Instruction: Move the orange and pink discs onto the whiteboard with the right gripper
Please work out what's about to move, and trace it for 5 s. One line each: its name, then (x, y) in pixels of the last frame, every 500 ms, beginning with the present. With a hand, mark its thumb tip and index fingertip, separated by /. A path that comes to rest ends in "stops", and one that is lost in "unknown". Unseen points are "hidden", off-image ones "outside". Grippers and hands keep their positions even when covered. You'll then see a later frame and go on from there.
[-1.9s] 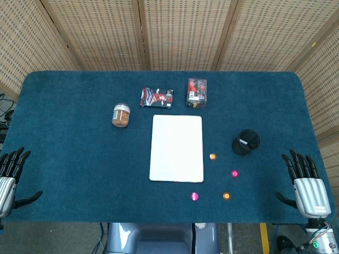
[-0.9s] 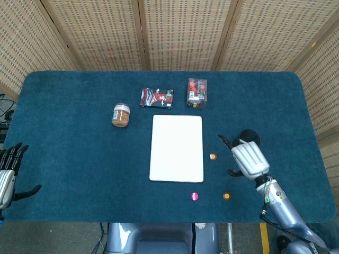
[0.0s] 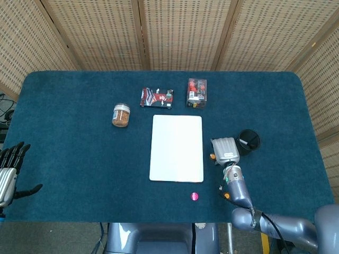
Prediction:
orange disc: (213, 157) (213, 157) (213, 157) (213, 157) (213, 157) (198, 150) (176, 157) (170, 159) stops
right robot hand: (215, 161)/(211, 142) (216, 161)/(214, 145) (214, 160)/(212, 148) (214, 160)/(212, 150) (213, 160)/(212, 152) (200, 154)/(198, 145) (178, 161)/(173, 143) (192, 166)/(188, 145) (220, 177)/(218, 159) (231, 179)/(229, 164) (233, 179)/(232, 166)

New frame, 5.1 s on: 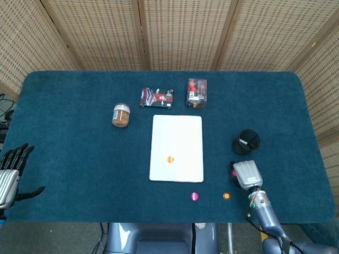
pink disc: (235, 174) (235, 174) (232, 175) (210, 164) (193, 155) stops
right robot hand: (234, 178)/(232, 167) (236, 178)/(234, 168) (234, 179)/(232, 169) (212, 168)/(211, 158) (196, 161)/(194, 147) (200, 164)/(198, 145) (221, 184)/(217, 167) (227, 198)/(223, 183) (227, 202)/(223, 188) (227, 201)/(224, 190) (227, 200)/(225, 191)

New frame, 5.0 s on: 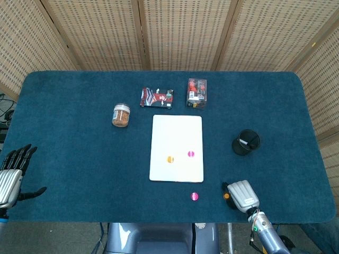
orange disc: (227, 196) (223, 195) (210, 182) (185, 172) (166, 172) stops
right robot hand: (227, 200)/(225, 191) (225, 198)/(222, 190) (212, 187)/(209, 177) (187, 177)/(183, 166) (169, 178)/(164, 165) (171, 180)/(163, 161) (197, 196)/(190, 179) (196, 201)/(191, 188) (195, 201)/(190, 189) (194, 200)/(190, 190) (196, 200)/(192, 191)

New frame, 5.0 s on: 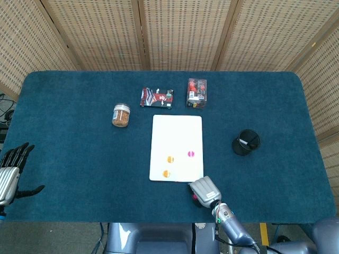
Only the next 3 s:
pink disc: (195, 196) (198, 195) (197, 195) (195, 192) hidden hidden (189, 162)
right robot hand: (196, 200)/(192, 191) (199, 199)/(195, 189) (198, 199)/(194, 190) (193, 190)/(190, 180) (188, 175)/(185, 165) (190, 172)/(187, 160) (190, 173)/(185, 157)

